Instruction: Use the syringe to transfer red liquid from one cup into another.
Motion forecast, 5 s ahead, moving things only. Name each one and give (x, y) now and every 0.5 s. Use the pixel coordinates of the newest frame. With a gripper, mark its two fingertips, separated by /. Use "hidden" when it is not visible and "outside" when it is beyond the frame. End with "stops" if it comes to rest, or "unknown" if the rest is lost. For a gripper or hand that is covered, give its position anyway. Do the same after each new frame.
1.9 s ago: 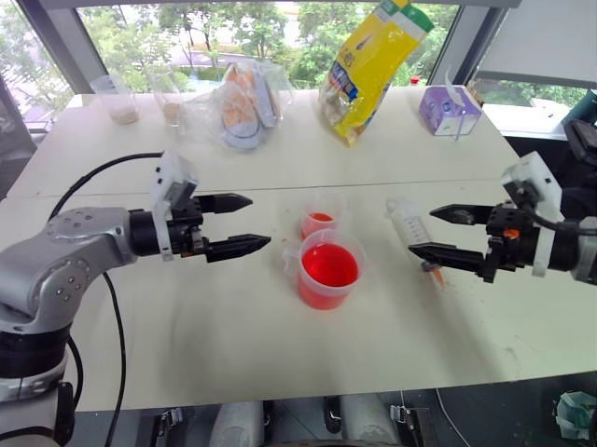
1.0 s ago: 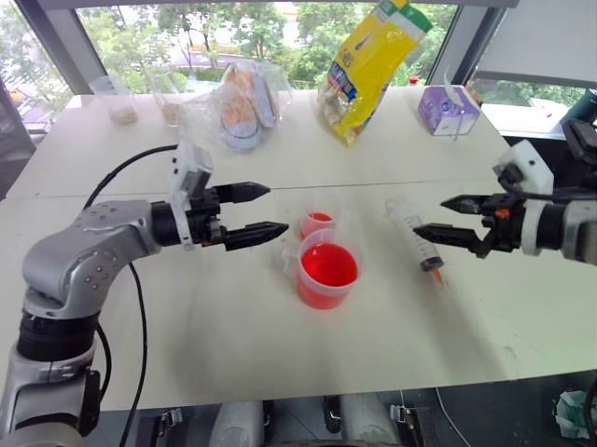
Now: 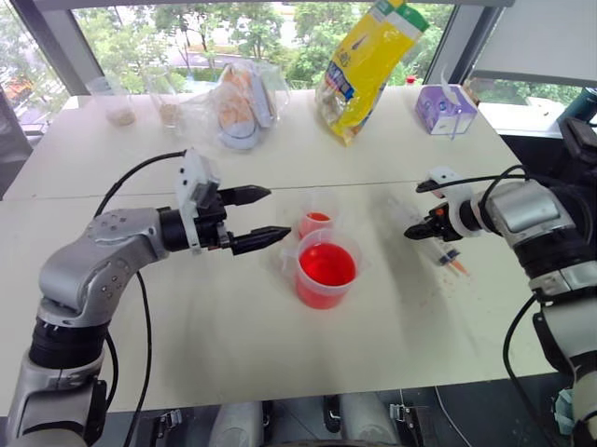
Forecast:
large clear plastic syringe: (427, 234) (393, 150) (347, 189) (326, 224) (324, 229) (326, 225) (328, 221) (328, 218) (327, 217) (325, 215) (323, 213)
left gripper: (271, 192)/(292, 229) (275, 165)/(293, 203) (284, 153)/(300, 193) (310, 150)/(321, 191) (318, 149)/(329, 186) (330, 167)/(334, 179) (334, 167)/(336, 173) (333, 163)/(334, 169) (329, 158)/(331, 168) (322, 151)/(327, 168) (316, 144)/(322, 167)
right gripper: (421, 224)/(404, 235) (391, 141)/(366, 158) (346, 181)/(324, 199) (327, 212)/(306, 232) (326, 215)/(304, 236) (328, 211)/(306, 233) (330, 210)/(309, 232) (331, 210)/(310, 233) (330, 210)/(309, 232) stops

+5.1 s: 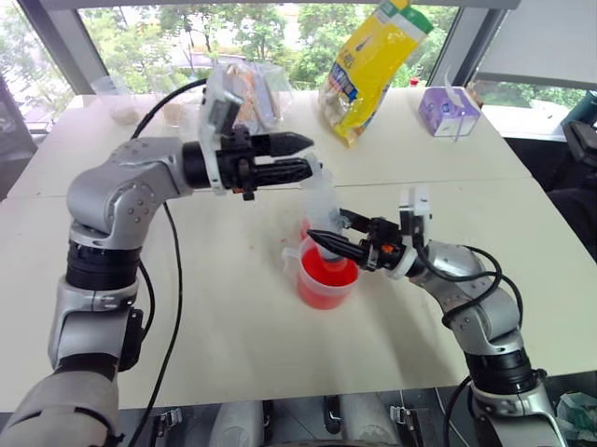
large clear plastic syringe: (323, 212) (323, 195) (326, 152) (327, 143) (325, 152) (322, 157) (322, 156) (322, 154) (323, 152) (326, 137) (420, 149)
left gripper: (314, 142)/(321, 167) (284, 134)/(301, 174) (278, 126)/(298, 166) (307, 109)/(327, 149) (324, 98)/(349, 135) (328, 105)/(338, 117) (326, 106)/(334, 117) (321, 105)/(334, 122) (316, 104)/(334, 128) (257, 98)/(278, 132) (267, 164)/(285, 197)
right gripper: (326, 209)/(306, 231) (326, 192)/(306, 213) (328, 150)/(307, 168) (327, 140)/(307, 157) (324, 146)/(305, 163) (323, 150)/(303, 168) (323, 149)/(302, 167) (323, 146)/(302, 163) (323, 142)/(301, 160) (327, 127)/(306, 143) (418, 139)/(400, 144)

